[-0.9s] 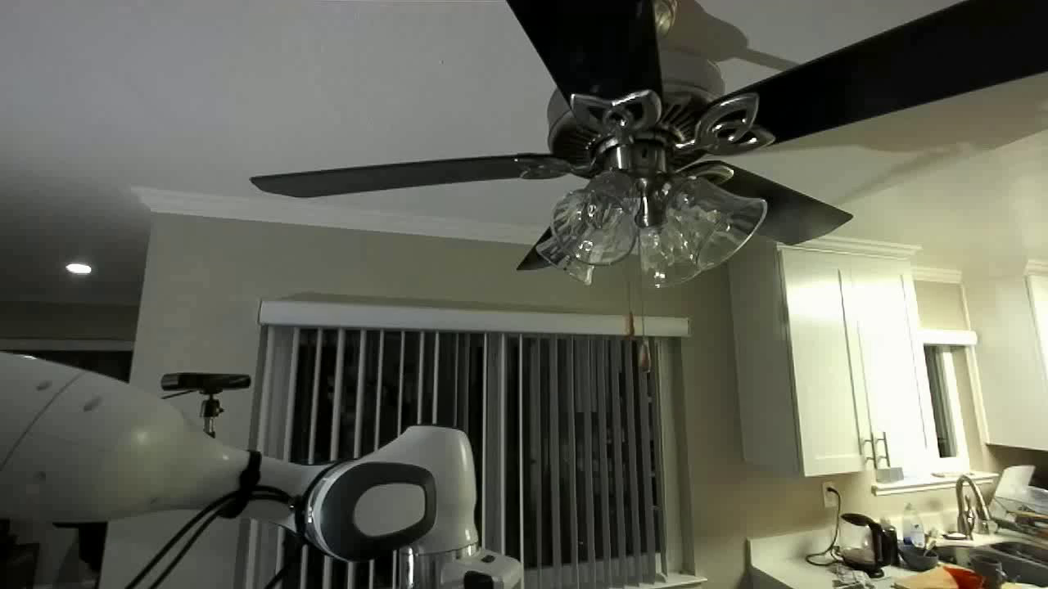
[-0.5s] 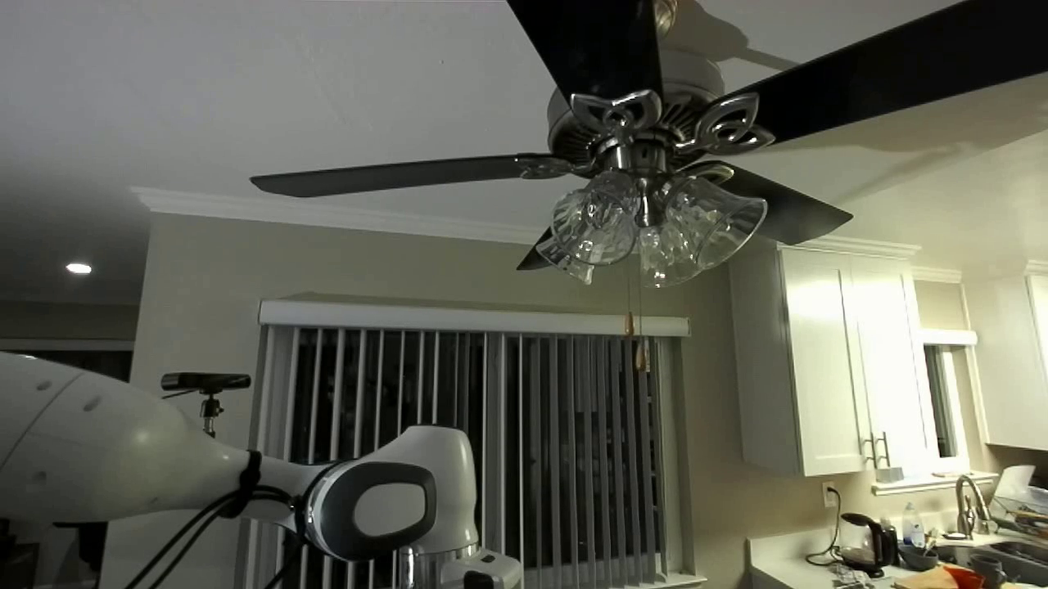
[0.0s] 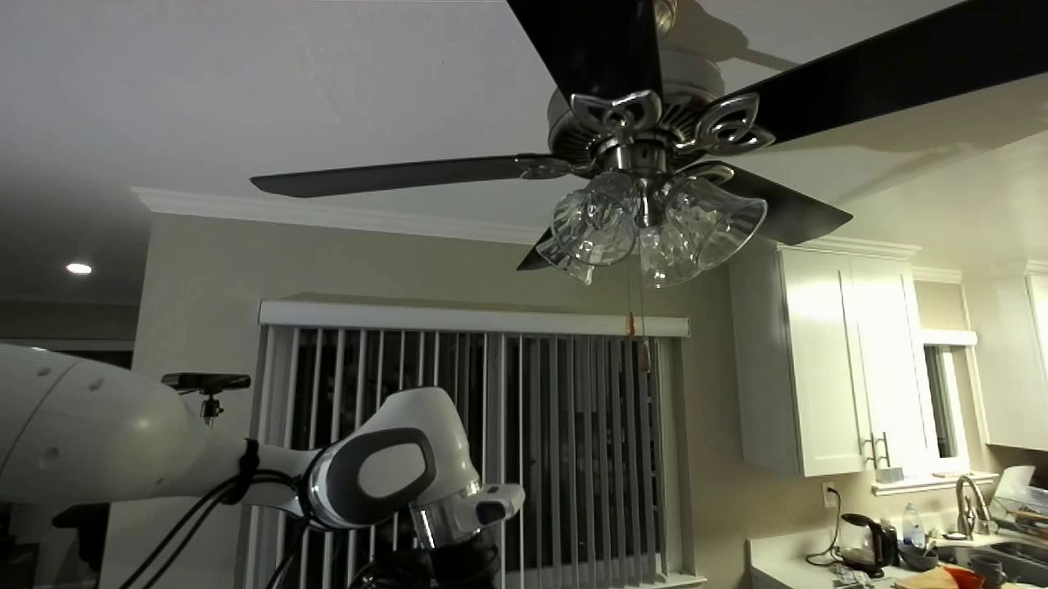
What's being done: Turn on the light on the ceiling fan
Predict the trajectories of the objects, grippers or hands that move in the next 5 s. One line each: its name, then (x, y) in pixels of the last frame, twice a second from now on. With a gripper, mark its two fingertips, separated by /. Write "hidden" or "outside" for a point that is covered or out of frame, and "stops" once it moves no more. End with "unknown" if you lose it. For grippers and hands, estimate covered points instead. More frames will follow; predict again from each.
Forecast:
black robot gripper: outside (568, 556)/(535, 561) (594, 522)/(562, 530) (622, 485)/(591, 497) (651, 450)/(619, 464) (668, 410)/(636, 424) (665, 357)/(635, 376) (673, 338)/(640, 357) (673, 334)/(641, 353) (667, 334)/(639, 350) (665, 338)/(646, 349)

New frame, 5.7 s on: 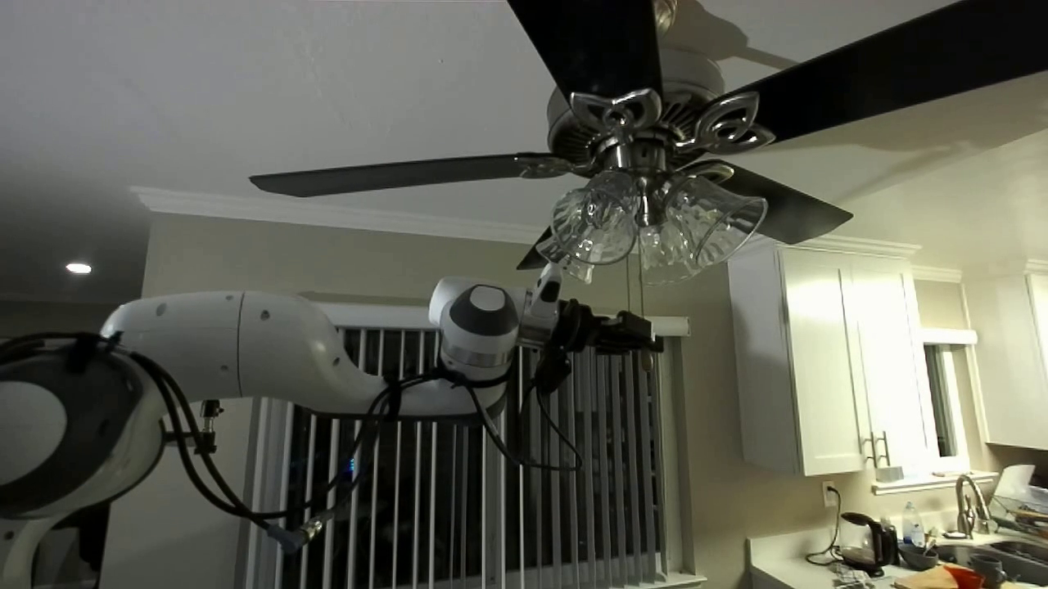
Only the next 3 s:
black robot gripper: (661, 345)/(655, 349) (667, 343)/(657, 350) (673, 340)/(659, 352) (680, 354)/(658, 372) (673, 378)/(644, 400) (661, 386)/(630, 409) (660, 386)/(629, 409)

